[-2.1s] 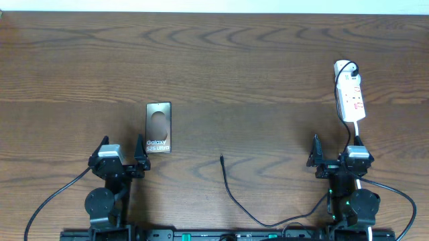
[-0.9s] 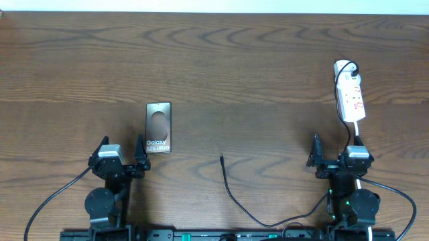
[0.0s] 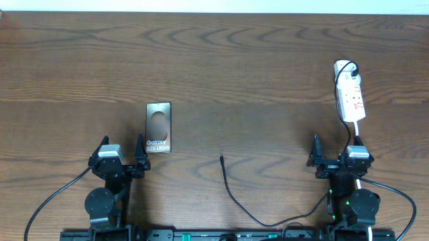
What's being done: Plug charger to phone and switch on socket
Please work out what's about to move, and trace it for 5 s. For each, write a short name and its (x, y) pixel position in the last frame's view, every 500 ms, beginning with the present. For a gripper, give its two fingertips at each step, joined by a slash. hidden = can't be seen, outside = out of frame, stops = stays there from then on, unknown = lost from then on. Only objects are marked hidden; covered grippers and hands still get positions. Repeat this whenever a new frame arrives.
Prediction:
robot's left gripper: (110, 137)/(141, 136) (110, 137)/(141, 136) (110, 137)/(141, 136) (110, 137)/(141, 136) (106, 114)/(139, 115) (113, 95)/(142, 92) (128, 101)/(143, 99) (124, 115)/(155, 110) (137, 123)/(168, 120) (141, 132)/(170, 129) (146, 131)/(175, 130)

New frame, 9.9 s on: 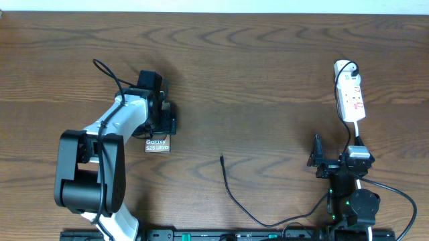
Galaxy smartphone: (158, 127) (158, 127) (158, 127) (158, 127) (158, 127) (158, 127) (158, 128) (158, 123) (178, 119) (199, 107) (212, 95)
robot's left gripper: (147, 131)/(172, 131) (147, 131)/(172, 131) (148, 132)/(171, 131) (148, 131)/(171, 131) (148, 131)/(171, 131) (148, 131)/(171, 131) (149, 132)/(171, 131) (148, 126)/(171, 126) (172, 124)/(192, 120) (200, 115)/(212, 103) (209, 107)/(216, 87)

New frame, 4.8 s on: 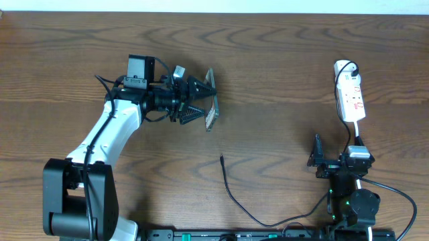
Galaxy smartphone: (211, 100) (214, 88) (214, 84) (215, 82) (215, 81) (215, 81) (214, 80) (213, 76) (206, 72) (199, 67) (199, 66)
robot's left gripper: (207, 109)/(216, 93) (212, 99)/(216, 76) (215, 97)/(216, 70) (216, 92)/(216, 65) (216, 93)/(216, 66) (216, 93)/(216, 66) (215, 91)/(216, 65) (213, 87)/(213, 62) (204, 79)/(205, 55) (200, 77)/(201, 54) (199, 77)/(202, 54)
robot's right gripper: (317, 136)/(355, 137) (317, 136)/(355, 138) (317, 136)/(355, 137) (317, 136)/(355, 137) (317, 136)/(355, 137) (317, 136)/(355, 137) (317, 136)/(355, 137) (317, 136)/(355, 137) (318, 136)/(355, 137) (304, 135)/(339, 129) (281, 108)/(307, 98)

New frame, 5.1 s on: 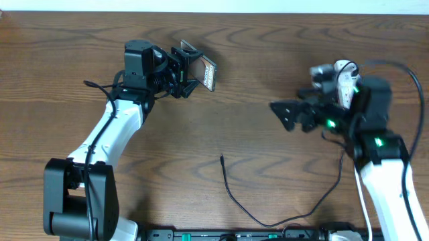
Galaxy smartphone: (199, 66) (212, 70) (225, 71) (233, 71) (236, 72) (238, 73) (238, 74) (239, 71) (256, 58) (245, 57) (225, 60)
robot's left gripper: (199, 77)/(202, 54) (213, 81)/(217, 59) (225, 85)/(231, 62) (233, 85)/(238, 62) (235, 85)/(240, 63) (239, 87)/(244, 65) (238, 87)/(244, 65) (239, 88)/(246, 60) (226, 78)/(231, 51) (212, 64)/(215, 37) (208, 56)/(209, 36)
robot's right gripper: (272, 104)/(296, 93) (244, 97)/(264, 81) (240, 96)/(262, 82) (238, 87)/(263, 78) (226, 89)/(247, 82) (231, 87)/(242, 83) (241, 83)/(241, 83) (241, 81)/(242, 81) (265, 62)/(265, 62) (239, 60)/(239, 60) (222, 65)/(222, 66)

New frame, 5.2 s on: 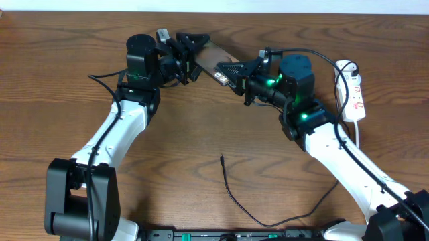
Galaxy smartphone: (217, 62) (213, 61) (213, 62) (189, 58) (151, 58) (151, 69) (149, 70) (146, 72) stops
robot's left gripper: (208, 55)/(209, 37) (207, 46)/(207, 44) (207, 46)/(207, 45) (173, 34)/(173, 33) (144, 38)/(144, 37) (150, 45)/(149, 44) (150, 46)/(150, 45) (143, 47)/(143, 46) stops
robot's right gripper: (218, 67)/(218, 67) (215, 68)/(215, 68) (213, 56)/(214, 79) (217, 55)/(222, 80) (219, 86)/(235, 102) (216, 129)/(247, 129) (203, 150)/(231, 146) (201, 159)/(228, 156) (207, 165)/(233, 163) (211, 164)/(228, 162) (213, 164)/(228, 163)

